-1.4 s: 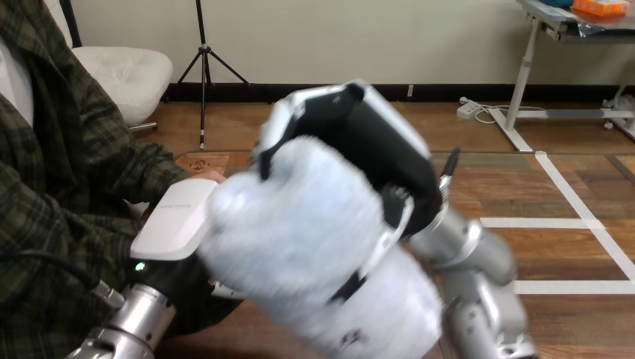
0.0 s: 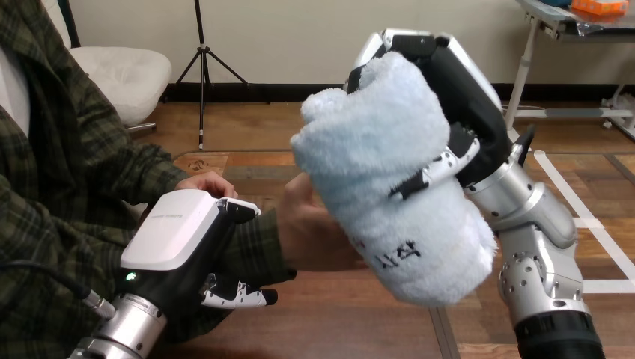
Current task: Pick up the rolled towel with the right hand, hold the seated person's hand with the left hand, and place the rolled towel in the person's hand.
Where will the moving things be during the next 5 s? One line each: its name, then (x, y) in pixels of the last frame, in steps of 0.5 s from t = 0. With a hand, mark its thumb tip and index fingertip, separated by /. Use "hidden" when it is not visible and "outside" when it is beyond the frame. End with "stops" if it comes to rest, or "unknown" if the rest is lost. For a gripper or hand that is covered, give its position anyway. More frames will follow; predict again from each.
rolled light blue towel: (394, 181) (379, 183) (364, 192) (359, 194) (367, 192) (384, 190) (388, 189) (377, 190) (358, 188) (350, 184) (345, 185)
left robot hand: (275, 297)/(258, 212) (272, 296)/(256, 212) (270, 299)/(254, 216) (267, 315)/(252, 230) (266, 317)/(250, 232) (268, 316)/(251, 229) (267, 320)/(250, 232) (267, 321)/(250, 233) (269, 321)/(252, 234) (273, 318)/(254, 231) (277, 315)/(257, 227)
right robot hand: (391, 195)/(349, 91) (365, 184)/(337, 97) (342, 186)/(325, 111) (331, 178)/(317, 121) (335, 170)/(327, 119) (349, 169)/(342, 119) (354, 166)/(347, 117) (344, 169)/(336, 118) (328, 169)/(319, 114) (327, 167)/(314, 106) (329, 170)/(316, 104)
human hand on the left: (210, 202)/(236, 201) (211, 203)/(236, 201) (212, 205)/(235, 203) (213, 209)/(230, 210) stops
human hand on the right: (339, 188)/(371, 228) (345, 208)/(373, 260) (352, 230)/(391, 303) (342, 220)/(409, 256) (335, 199)/(401, 184) (332, 194)/(405, 178) (325, 194)/(405, 182) (325, 195)/(405, 183) (319, 197)/(401, 181) (310, 194)/(385, 176) (302, 192)/(372, 184)

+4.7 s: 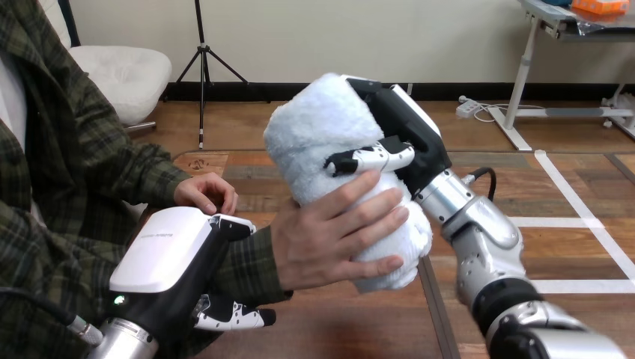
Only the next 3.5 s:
rolled light blue towel: (347, 182) (343, 187) (337, 189) (333, 188) (329, 186) (324, 184) (327, 196) (329, 213)
right robot hand: (326, 166)/(313, 103) (330, 175)/(318, 105) (326, 181)/(317, 108) (324, 181)/(314, 106) (322, 179)/(311, 103) (339, 153)/(305, 91) (362, 127)/(325, 66) (386, 105)/(361, 48)
human hand on the right: (306, 192)/(378, 175) (299, 192)/(369, 191) (294, 192)/(363, 198) (291, 192)/(361, 198) (289, 191)/(360, 197) (287, 191)/(359, 198) (289, 204)/(364, 225) (290, 221)/(362, 254)

